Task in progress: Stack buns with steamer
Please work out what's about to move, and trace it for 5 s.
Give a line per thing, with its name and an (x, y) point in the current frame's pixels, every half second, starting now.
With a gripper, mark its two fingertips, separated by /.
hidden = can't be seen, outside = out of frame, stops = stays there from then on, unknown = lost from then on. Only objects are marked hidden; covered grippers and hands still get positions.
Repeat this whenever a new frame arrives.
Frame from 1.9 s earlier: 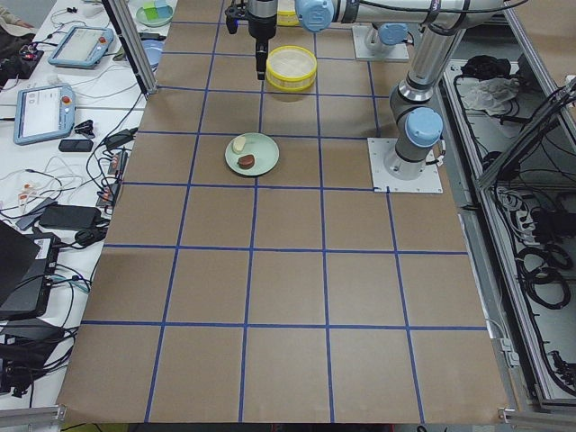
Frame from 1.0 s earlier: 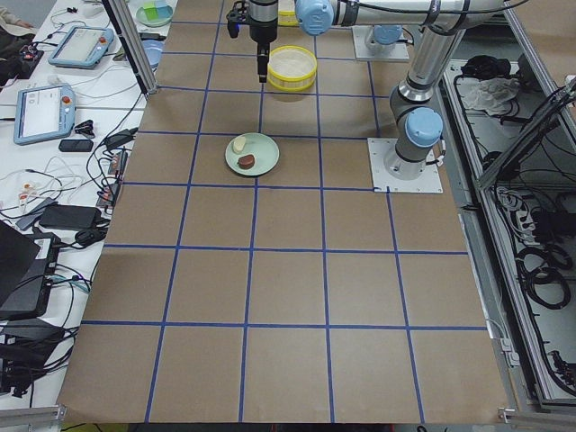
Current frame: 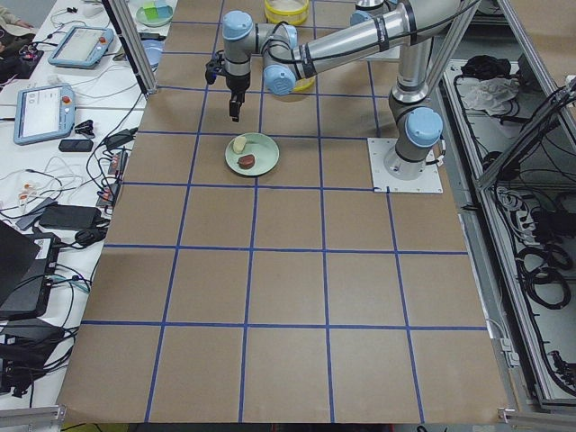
white bun: (239, 144) (239, 144) (239, 144) (240, 139) (248, 117) (256, 94) (265, 74) (280, 66) (290, 64) (293, 68) hidden
yellow steamer basket: (286, 9) (286, 9) (286, 7) (284, 4) hidden hidden hidden (281, 2) (280, 4) (280, 9) (285, 24)
robot's left gripper: (236, 123)/(241, 105) (238, 141)/(244, 124) (243, 149)/(249, 133) (245, 147)/(247, 142) (244, 142)/(244, 140) (253, 111)/(253, 110) (273, 73)/(273, 72) (289, 59)/(289, 58) (298, 65)/(298, 65) (297, 68)/(299, 59) (275, 74)/(277, 58)
robot's right gripper: outside outside outside outside outside outside outside outside outside outside (290, 11)/(290, 10)

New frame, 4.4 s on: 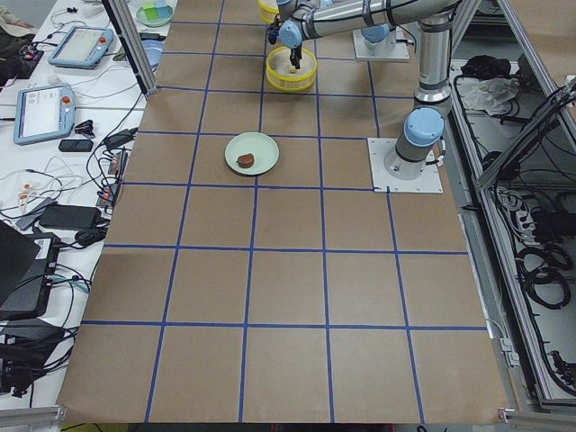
brown bun: (246, 161) (246, 161) (246, 161) (246, 161) (246, 161) (246, 161) (242, 154) (237, 144) (246, 112) (258, 73) (272, 59)
yellow steamer basket: (280, 7) (284, 22) (288, 38) (292, 50) stops
robot's left gripper: (298, 68)/(300, 60) (279, 73)/(280, 56) (253, 99)/(256, 83) (245, 133)/(248, 116) (247, 154)/(246, 137) (250, 164)/(246, 147) (251, 164)/(250, 157) (243, 153)/(242, 151) (246, 124)/(245, 123) (260, 83)/(259, 82) (280, 54)/(280, 52)
robot's right gripper: outside (290, 9)/(290, 8) (289, 28)/(289, 27) (291, 37)/(291, 36) (292, 41)/(292, 39) (293, 42)/(293, 41) (294, 41)/(293, 39) (287, 38)/(288, 26) (273, 1)/outside outside outside

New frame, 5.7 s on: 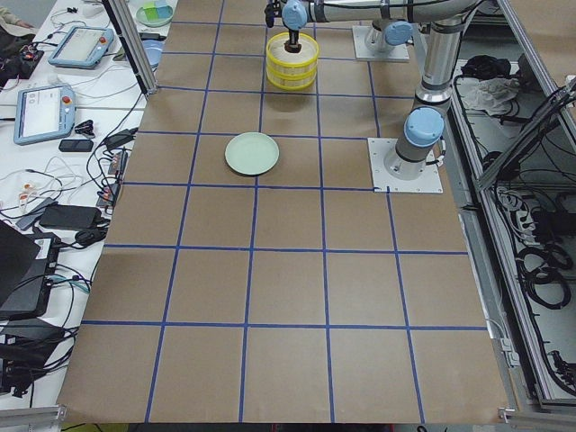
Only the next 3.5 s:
brown bun: (292, 47) (292, 52) (292, 57) stops
robot's left gripper: (296, 52)/(296, 50) (297, 56)/(297, 54) (294, 61)/(295, 49) (288, 62)/(290, 45) (265, 67)/(266, 50) (246, 79)/(246, 59) (259, 73)/(258, 54) (264, 74)/(263, 56)

